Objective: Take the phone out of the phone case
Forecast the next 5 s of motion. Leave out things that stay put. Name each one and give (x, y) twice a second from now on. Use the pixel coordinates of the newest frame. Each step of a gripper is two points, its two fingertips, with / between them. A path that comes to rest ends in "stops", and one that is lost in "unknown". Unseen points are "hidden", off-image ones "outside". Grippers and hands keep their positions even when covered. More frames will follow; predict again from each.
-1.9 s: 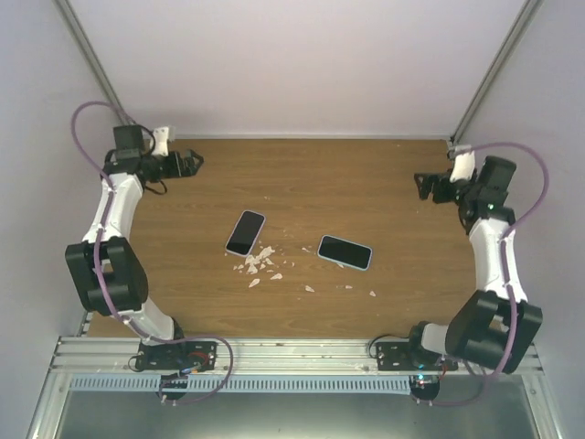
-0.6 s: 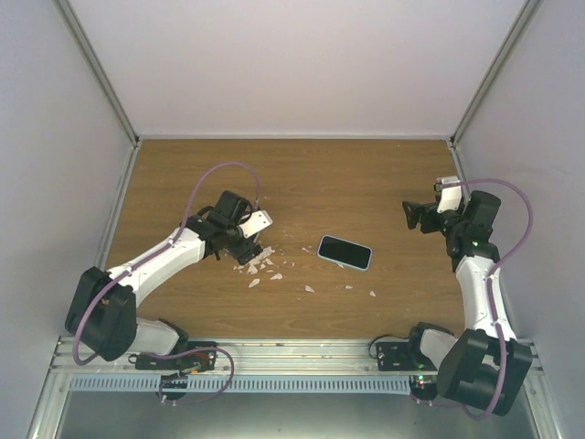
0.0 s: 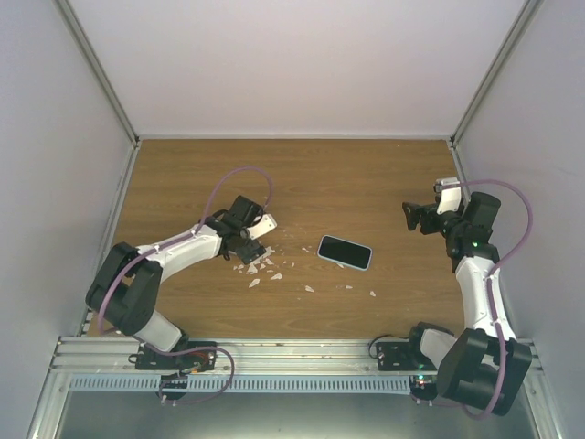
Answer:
black phone: (245, 233) (244, 231) (243, 230) (243, 230) (242, 230) (241, 193) (249, 146) (272, 145) (290, 154) (298, 159) (303, 174)
lilac phone case: (245, 233) (244, 231) (243, 230) (243, 230) (242, 230) (241, 193) (249, 146) (272, 145) (290, 154) (298, 159) (303, 174)
robot's left gripper: (240, 224)/(257, 250) (231, 226)/(250, 250) (226, 228)/(247, 245) (228, 226)/(250, 243) (228, 225)/(247, 238) (228, 188)/(250, 201) (230, 147)/(256, 164) (252, 139)/(276, 165) (277, 148)/(294, 178) (284, 148)/(298, 177) (290, 167)/(299, 197)
robot's right gripper: (404, 204)/(436, 199) (405, 204)/(437, 199) (405, 204)/(438, 198) (408, 202)/(441, 197) (415, 183)/(450, 177) (413, 178)/(446, 172) (406, 161)/(435, 157) (374, 149)/(398, 143) (371, 154)/(393, 146) (368, 161)/(387, 151) (346, 188)/(353, 170)

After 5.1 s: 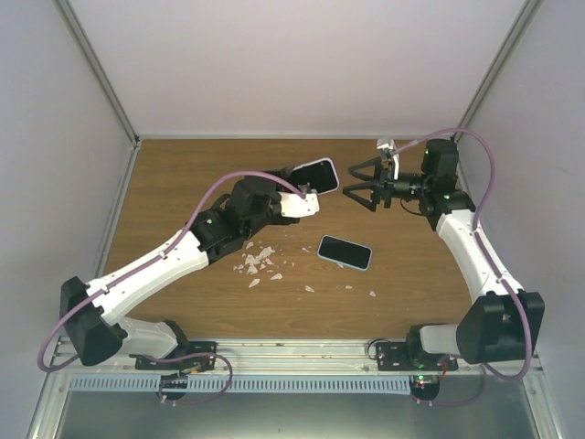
black phone: (304, 179) (307, 185) (309, 182) (313, 176) (325, 160) (330, 154) (334, 150) (331, 150) (327, 154) (311, 169) (311, 203)
lilac phone case: (304, 179) (307, 185) (309, 182) (313, 176) (325, 160) (330, 154) (334, 150) (331, 150) (327, 154) (311, 169) (311, 203)
robot's left gripper: (292, 170)/(300, 200) (294, 175)/(301, 205) (295, 176)/(301, 206) (287, 160)/(302, 198) (242, 141)/(269, 166) (257, 150)/(269, 169) (280, 157)/(286, 168) (305, 161)/(309, 168) (309, 154)/(309, 154) (289, 170)/(289, 171) (291, 196)/(291, 198)
robot's right gripper: (344, 190)/(349, 171) (330, 192)/(331, 182) (326, 185)/(326, 183) (333, 174)/(333, 174) (350, 155)/(349, 154) (356, 153)/(355, 152) (359, 152)/(359, 151) (355, 154)/(355, 154) (356, 156)/(355, 155) (355, 167)/(357, 154) (337, 205)/(341, 182)

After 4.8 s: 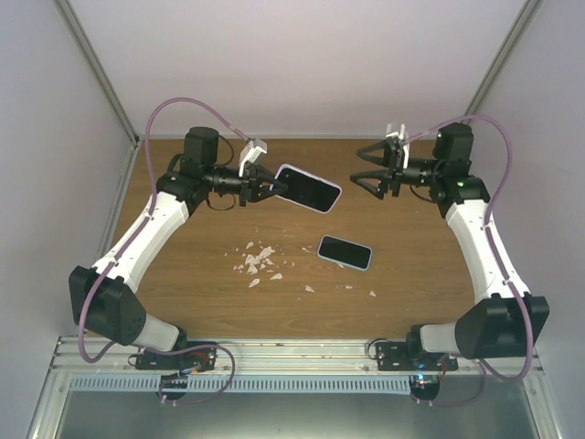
black phone: (307, 188) (316, 218) (321, 241) (319, 236) (320, 213) (328, 186) (333, 175) stops
lilac phone case: (307, 188) (316, 218) (321, 241) (319, 236) (320, 213) (328, 186) (333, 175) stops
robot's left gripper: (286, 186)/(287, 187) (303, 213)/(303, 215) (309, 231)/(309, 233) (309, 233)/(308, 235) (291, 178)/(293, 195) (278, 171)/(282, 186) (298, 197)/(303, 210) (305, 194)/(312, 205) (302, 192)/(309, 201) stops
robot's right gripper: (351, 177)/(356, 154) (330, 217)/(333, 196) (316, 239)/(317, 225) (315, 234)/(315, 231) (320, 202)/(321, 199) (341, 153)/(342, 151) (341, 158)/(341, 158) (341, 161)/(341, 160) (342, 160)/(342, 159) (344, 161)/(344, 160) (347, 161)/(346, 160)

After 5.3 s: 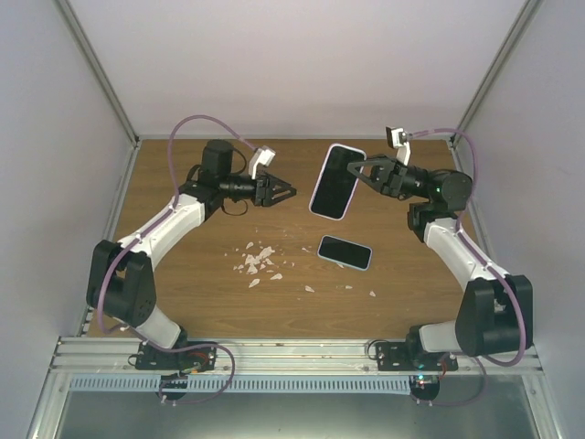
robot's left gripper: (290, 188)/(296, 193) (289, 194)/(294, 201) (302, 199)/(303, 211) (308, 200)/(309, 212) (309, 200)/(310, 212) (297, 191)/(305, 197) (298, 198)/(297, 211) (306, 214)/(300, 223) (309, 204)/(309, 209) (309, 203)/(310, 207) (304, 201)/(306, 205)

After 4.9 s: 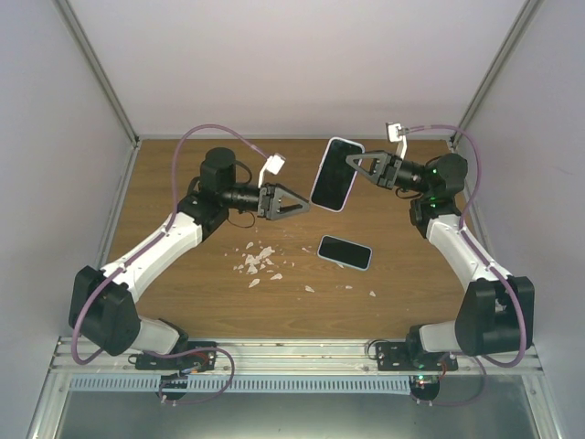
robot's left gripper: (306, 203)/(308, 206) (300, 199)/(304, 203) (304, 202)/(308, 206) (306, 201)/(308, 205) (301, 202)/(304, 205) (305, 206)/(307, 211) (306, 204)/(309, 208) (304, 199)/(308, 203) (306, 189)/(311, 194) (309, 183)/(314, 187) (318, 183)/(319, 188)
robot's right gripper: (347, 158)/(347, 157) (348, 158)/(347, 157) (346, 159)/(346, 158) (345, 161)/(345, 160) (346, 161)/(345, 160) (346, 162)/(345, 161) (346, 162)/(345, 161) (346, 160)/(345, 160) (348, 156)/(347, 155) (340, 160)/(339, 159) (335, 162)/(334, 162)

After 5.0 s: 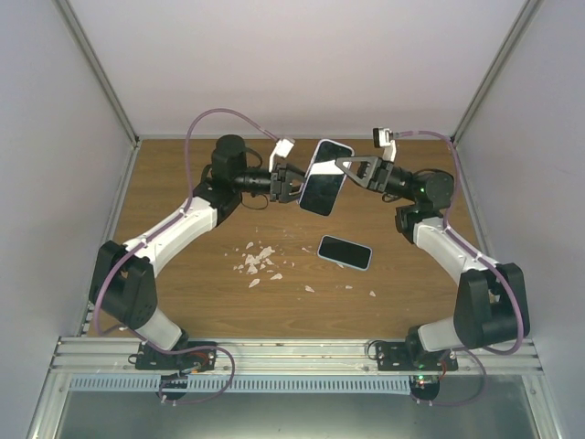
black phone: (326, 178) (322, 183) (317, 188) (314, 189) (311, 186) (305, 186) (299, 189) (297, 191) stops
lilac phone case: (325, 177) (321, 183) (317, 189) (314, 190) (310, 187) (304, 187) (299, 191) (297, 193) stops
robot's left gripper: (318, 183)/(319, 188) (315, 198)/(315, 198) (310, 203)/(310, 203) (308, 201)/(308, 200) (304, 198)/(304, 198) (300, 197)/(300, 196) (295, 201)/(295, 200) stops
robot's right gripper: (336, 162)/(335, 162) (328, 170)/(328, 170) (324, 175)/(324, 176) (325, 172)/(324, 175) (335, 165)/(337, 165) (321, 176)/(335, 153) (302, 199)/(311, 171) (298, 209)/(304, 181) (297, 215)/(300, 192) (296, 208)/(299, 189) (296, 206)/(298, 192)

